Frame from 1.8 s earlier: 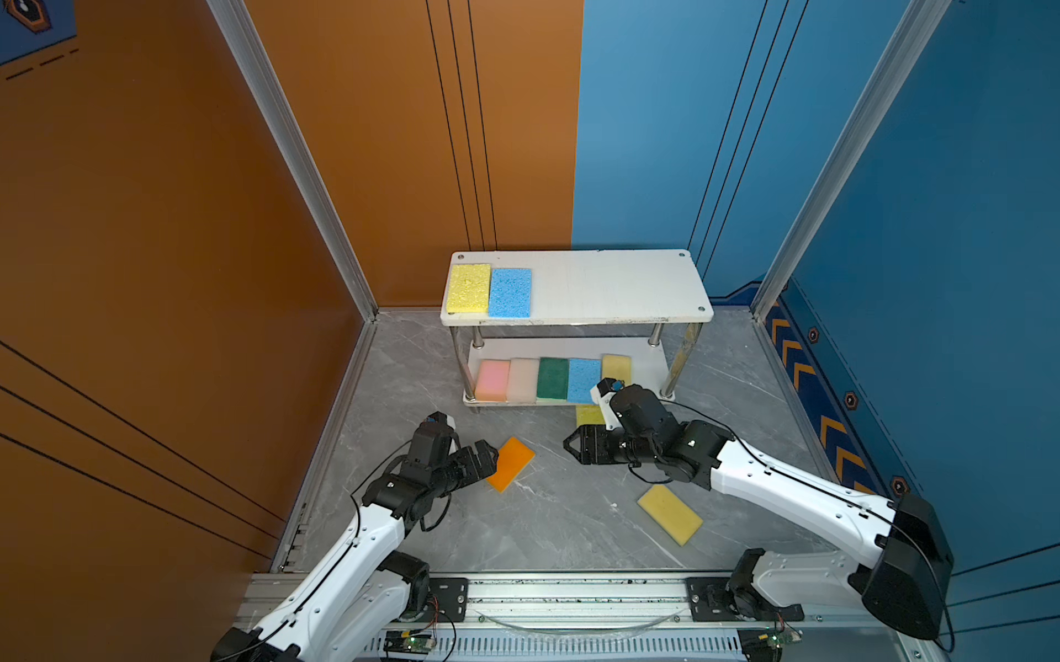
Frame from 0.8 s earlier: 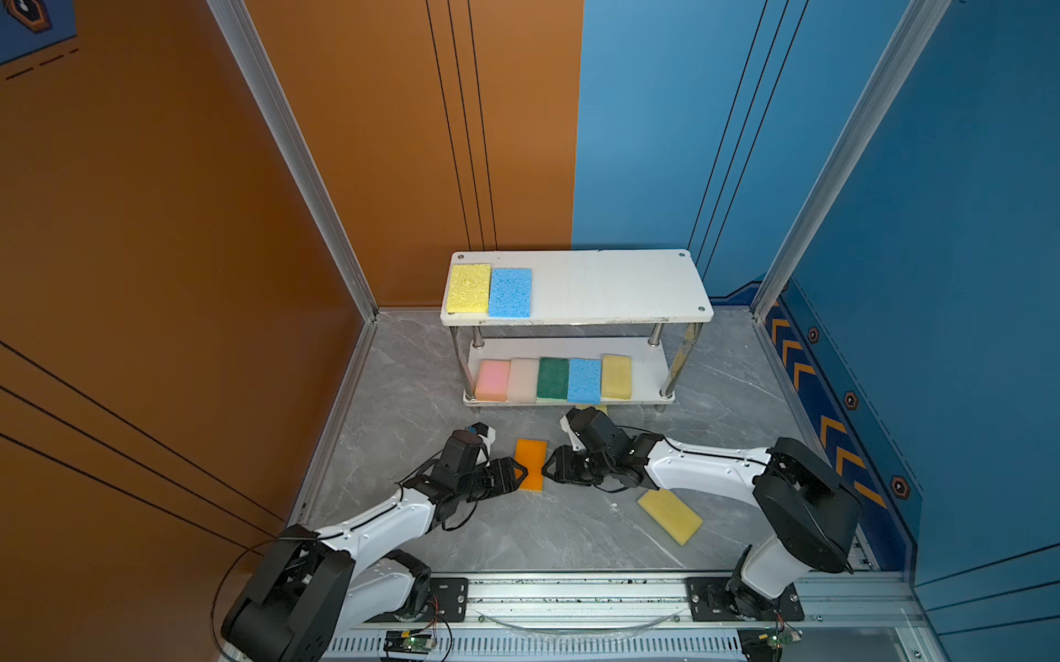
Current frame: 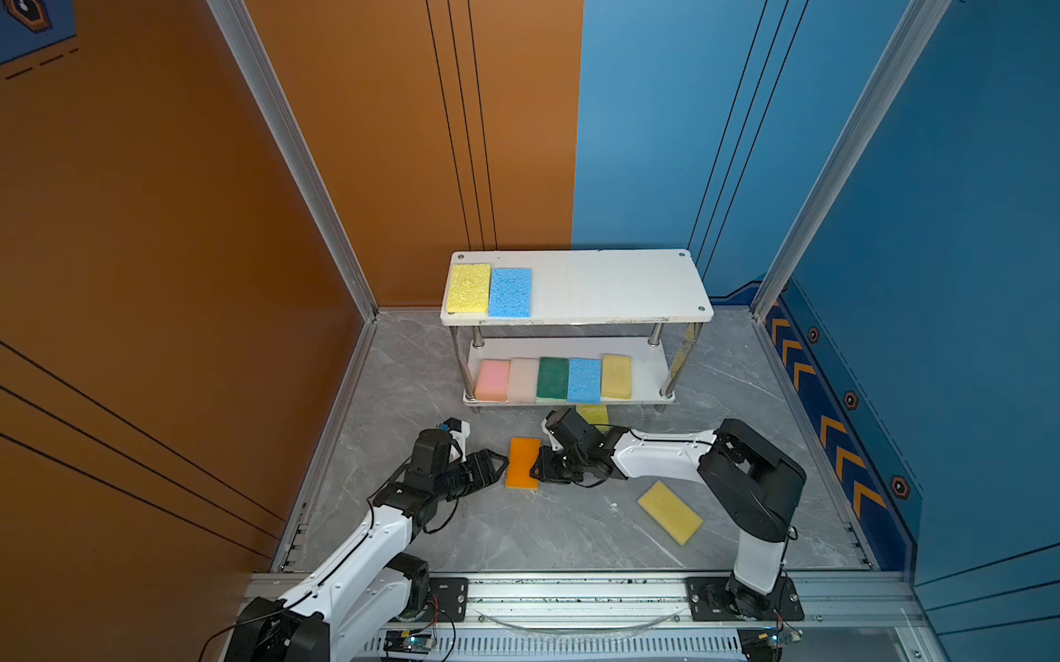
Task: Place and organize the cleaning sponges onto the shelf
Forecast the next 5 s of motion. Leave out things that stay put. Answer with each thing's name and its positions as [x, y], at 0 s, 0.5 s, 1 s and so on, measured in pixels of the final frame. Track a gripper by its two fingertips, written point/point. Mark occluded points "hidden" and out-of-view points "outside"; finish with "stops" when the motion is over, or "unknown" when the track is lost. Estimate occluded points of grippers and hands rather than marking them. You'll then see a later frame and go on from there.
orange sponge: [523, 463] [523, 463] [529, 453] [534, 443] [538, 435] stops
robot's left gripper: [488, 470]/[508, 461] [487, 470]/[508, 459] [500, 451]/[519, 437] [520, 427]/[532, 416] [525, 421]/[530, 416] [528, 418]/[529, 417] [528, 417]/[529, 416] [527, 416]/[528, 415] stops
robot's right gripper: [532, 474]/[538, 475] [536, 474]/[536, 474] [561, 442]/[561, 442] [558, 440]/[558, 440] [556, 445]/[556, 445] [552, 448]/[558, 446] [551, 453]/[558, 450] [552, 455]/[559, 452] [551, 457]/[558, 454] [554, 458]/[555, 458] [560, 452]/[561, 452]

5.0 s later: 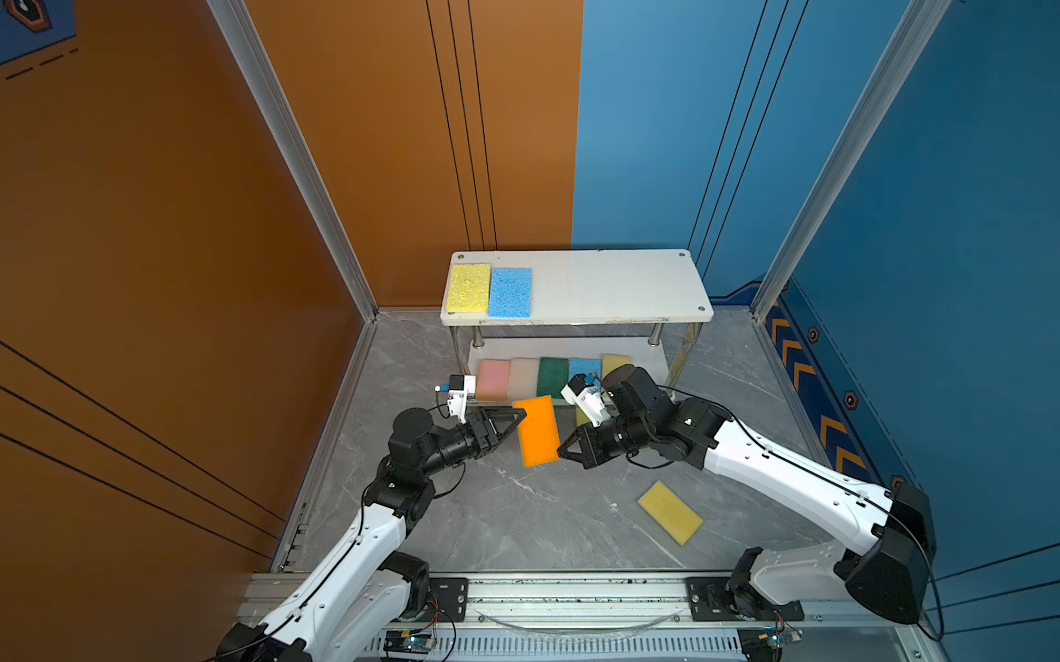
orange sponge: [538, 430] [555, 412] [570, 334] [563, 294] [560, 279] [559, 280] [556, 281] [553, 282] stops
robot's left gripper: [519, 418]/[524, 412] [496, 412]/[503, 401] [491, 434]/[505, 422] [482, 435]/[504, 427] [470, 436]/[496, 432] stops
robot's right gripper: [560, 452]/[561, 452] [577, 433]/[577, 432] [590, 361]/[590, 361] [584, 309]/[584, 309] [577, 307]/[577, 307] [573, 307]/[574, 307] [571, 308]/[571, 308] [569, 307]/[569, 307] [565, 307]/[571, 307] [562, 307]/[572, 308] [555, 310]/[576, 309]

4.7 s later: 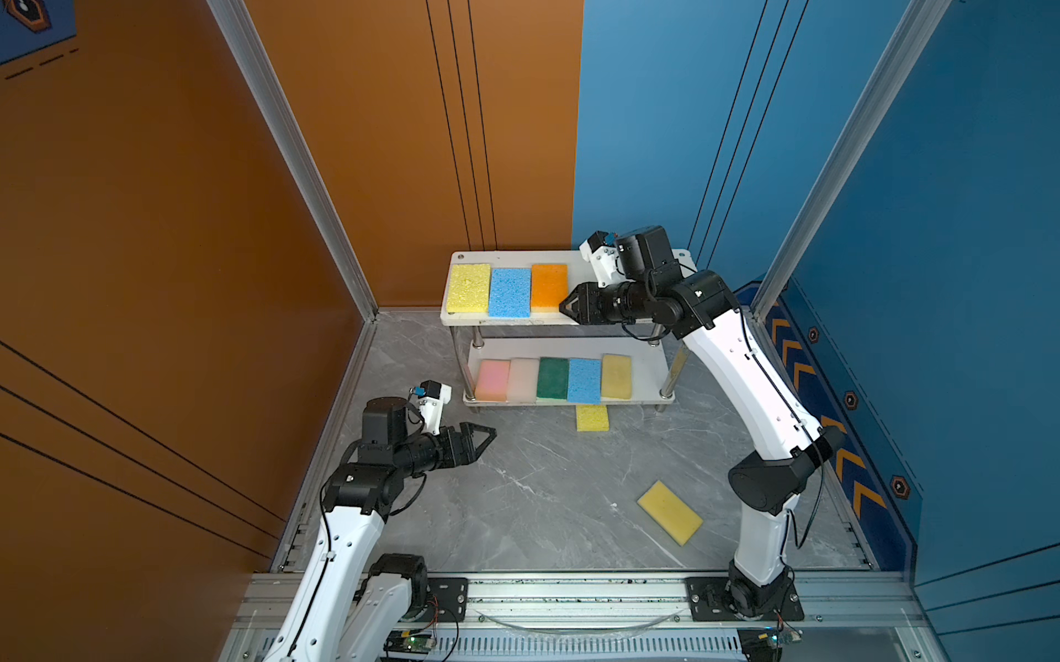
robot's left gripper: [468, 437]/[494, 433] [468, 437]/[494, 433] [467, 438]/[496, 433] [476, 435]/[502, 433] [484, 438]/[509, 435] [495, 448]/[520, 444] stops
robot's right gripper: [561, 308]/[573, 308] [565, 319]/[588, 316] [618, 355]/[650, 352] [662, 383]/[702, 391] [658, 416]/[694, 434] [635, 435]/[669, 454] [615, 451]/[652, 464] [606, 440]/[630, 446] [604, 426]/[621, 431] [601, 421]/[614, 425] [603, 423]/[609, 424]

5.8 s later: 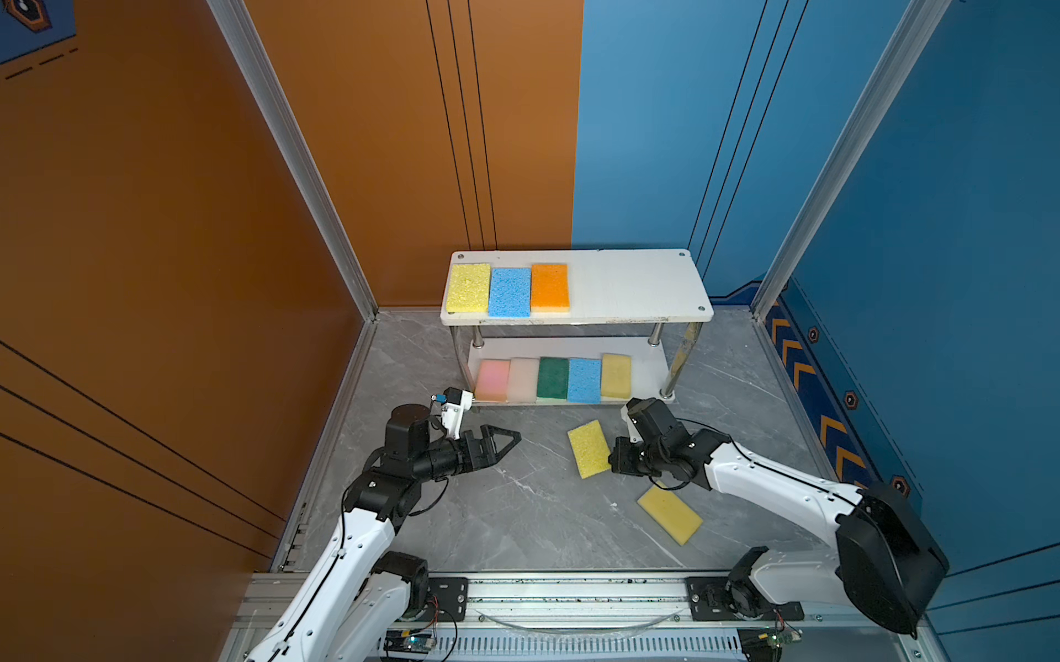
bright yellow porous sponge: [591, 449] [560, 440] [533, 435] [524, 439] [525, 439] [527, 440] [527, 440] [535, 412] [591, 323] [607, 270] [601, 265]
robot's left gripper: [496, 445]/[519, 437] [511, 444]/[526, 433] [523, 436]/[534, 426] [525, 426]/[527, 425] [527, 426]/[528, 425] [529, 427]/[530, 427] [524, 427]/[530, 422] [485, 409]/[494, 402] [478, 422]/[492, 414] [476, 433]/[494, 425] [475, 438]/[495, 428]
robot's right gripper: [610, 462]/[610, 462] [589, 455]/[590, 455] [557, 450]/[557, 450] [546, 455]/[559, 452] [549, 451]/[563, 448] [545, 456]/[551, 454] [548, 455]/[548, 455] [562, 425]/[563, 425] [624, 344]/[624, 344] [625, 288]/[625, 288] [620, 290]/[620, 290]

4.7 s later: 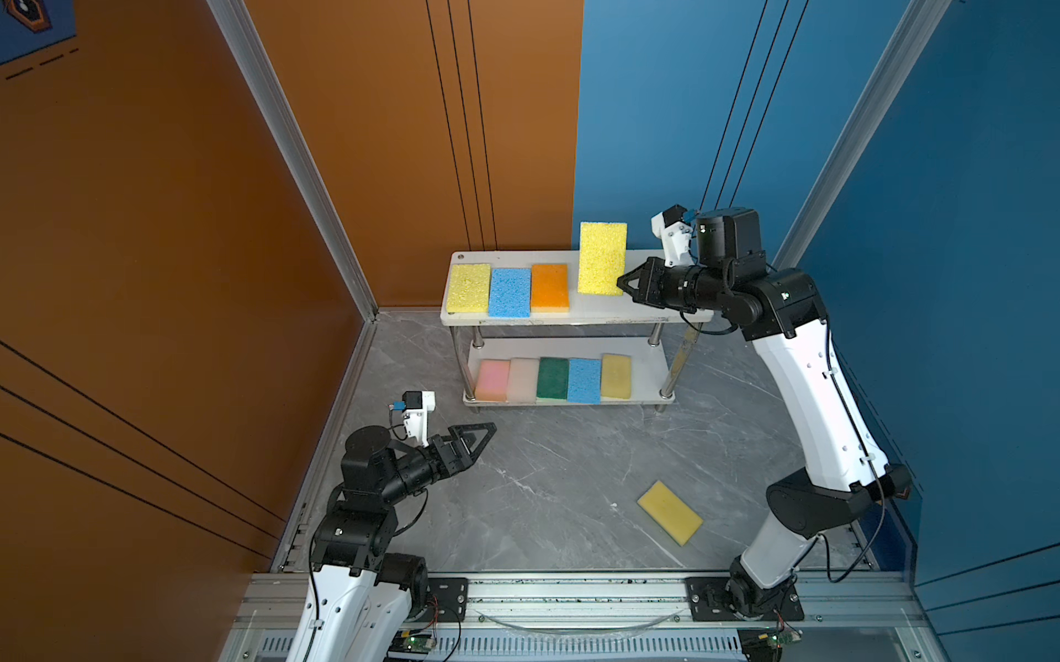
bright yellow porous sponge: [603, 258] [599, 270] [595, 277] [591, 281] stops
robot's left gripper: [475, 437]/[495, 427] [475, 438]/[495, 428] [475, 438]/[495, 428] [474, 439]/[495, 429] [474, 439]/[495, 429] [474, 439]/[495, 429] [474, 439]/[495, 429] [474, 439]/[495, 430] [473, 439]/[494, 430] [491, 450]/[513, 441] [510, 456]/[533, 450]
robot's right gripper: [620, 282]/[620, 282] [618, 294]/[618, 294] [613, 298]/[613, 298] [609, 299]/[609, 299] [604, 297]/[615, 300] [601, 296]/[619, 301] [596, 294]/[623, 301] [596, 294]/[633, 303] [615, 307]/[652, 313] [632, 417]/[671, 418] [642, 487]/[681, 488]

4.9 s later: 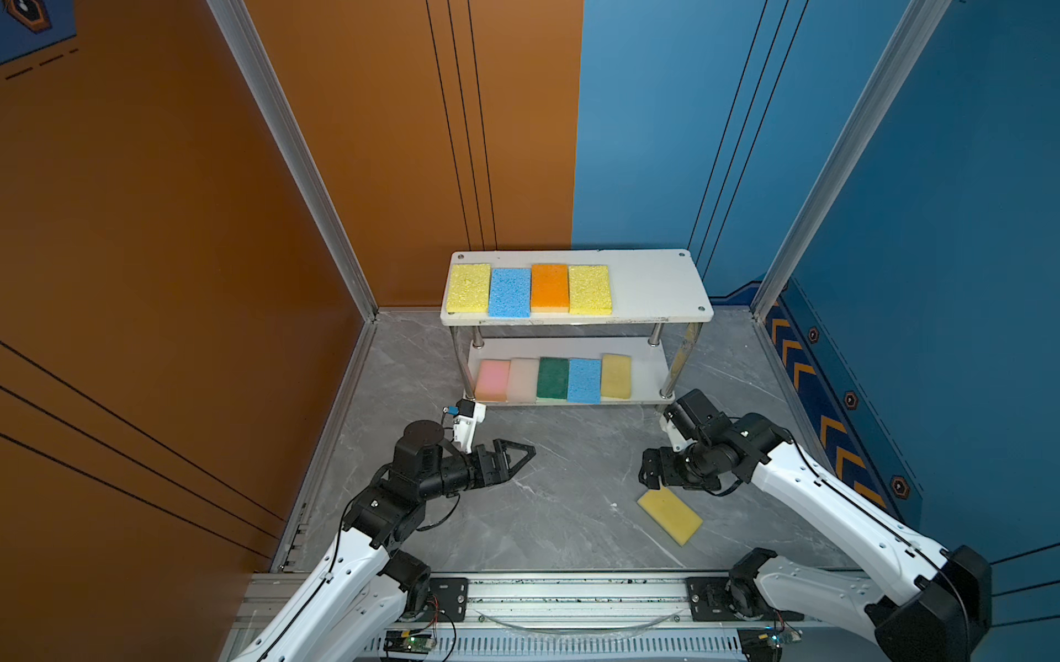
mustard yellow smooth sponge: [669, 513] [669, 513] [669, 513] [669, 513] [669, 513] [646, 500] [593, 477] [560, 469] [549, 463] [535, 451] [535, 450]
robot's left gripper: [510, 458]/[534, 451] [509, 456]/[532, 449] [510, 454]/[533, 447] [509, 454]/[532, 448] [509, 454]/[532, 448] [512, 463]/[534, 455] [535, 471]/[560, 467] [540, 466]/[555, 465] [535, 457]/[540, 456] [517, 443]/[520, 440] [522, 443]/[523, 441]
robot's right gripper: [641, 481]/[681, 482] [648, 487]/[678, 489] [650, 486]/[675, 489] [651, 487]/[673, 490] [654, 490]/[665, 491] [646, 476]/[646, 476] [572, 442]/[572, 442] [554, 442]/[554, 442] [544, 440]/[550, 441] [559, 461]/[581, 462] [553, 471]/[570, 471]

